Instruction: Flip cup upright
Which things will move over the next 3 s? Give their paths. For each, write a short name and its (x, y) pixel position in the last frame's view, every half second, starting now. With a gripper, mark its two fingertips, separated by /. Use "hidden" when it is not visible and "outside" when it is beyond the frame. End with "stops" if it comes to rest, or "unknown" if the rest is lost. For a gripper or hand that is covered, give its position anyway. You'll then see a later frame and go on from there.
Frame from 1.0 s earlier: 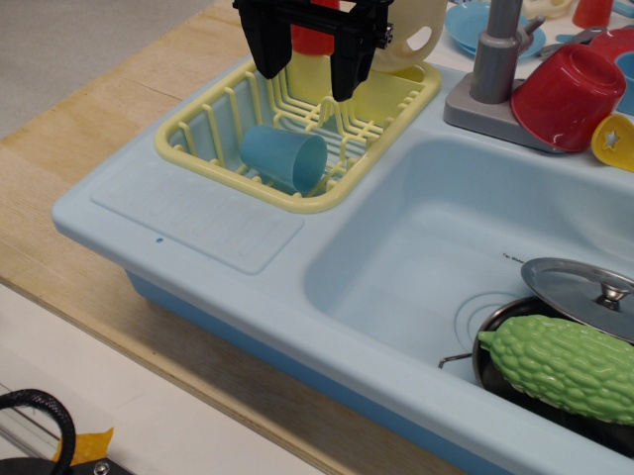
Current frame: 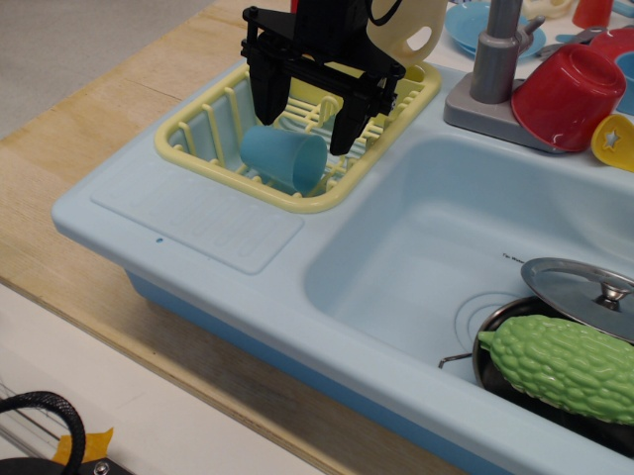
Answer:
blue plastic cup: (284, 158) (284, 158) (284, 158) (278, 153) (296, 144) (307, 127) (301, 131)
black robot gripper: (266, 125)/(337, 154) (265, 135)/(333, 164) (258, 140)/(324, 167) (241, 144)/(299, 163) (260, 144)/(286, 151) (272, 131)/(293, 137) (266, 139)/(285, 142)

